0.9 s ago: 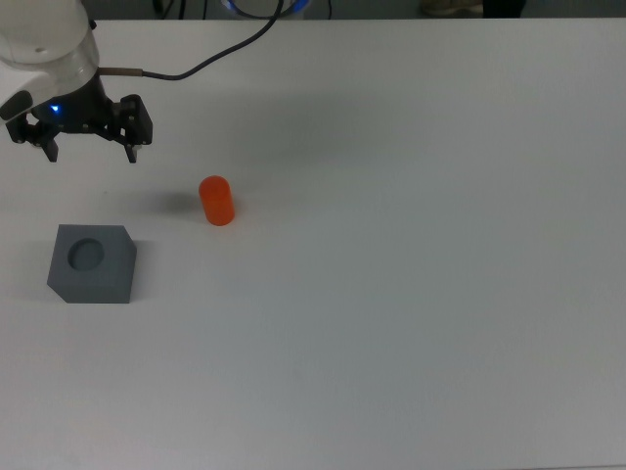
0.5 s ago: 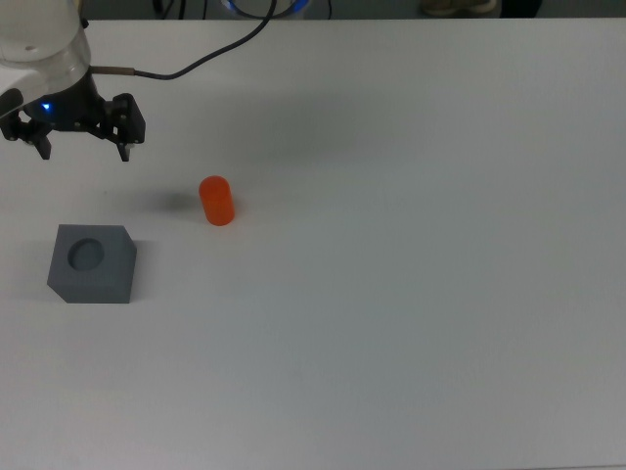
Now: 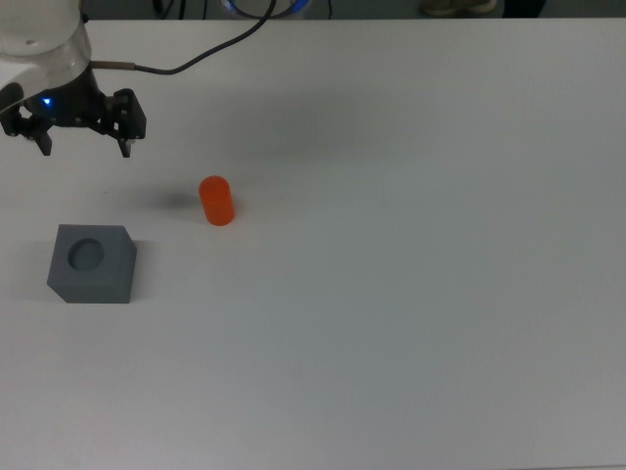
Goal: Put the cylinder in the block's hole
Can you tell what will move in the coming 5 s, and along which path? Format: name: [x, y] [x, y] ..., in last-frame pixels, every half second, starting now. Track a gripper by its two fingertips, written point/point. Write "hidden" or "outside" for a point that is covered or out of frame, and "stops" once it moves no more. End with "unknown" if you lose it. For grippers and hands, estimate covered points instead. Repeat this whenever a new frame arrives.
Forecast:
orange cylinder: [217, 201] [217, 201] [217, 201] [217, 201] [217, 201] [215, 203] [145, 212] [83, 227] [76, 236] [76, 242] [76, 242]
gripper: [51, 150]/[124, 152] [113, 149]/[181, 145] [174, 162]/[235, 149] [180, 199]/[237, 186] [189, 201]/[232, 190] [199, 200]/[229, 193] [137, 208]/[174, 204] [64, 217]/[101, 217] [58, 227]/[94, 228] [35, 220]/[98, 222] [39, 127]/[111, 127]

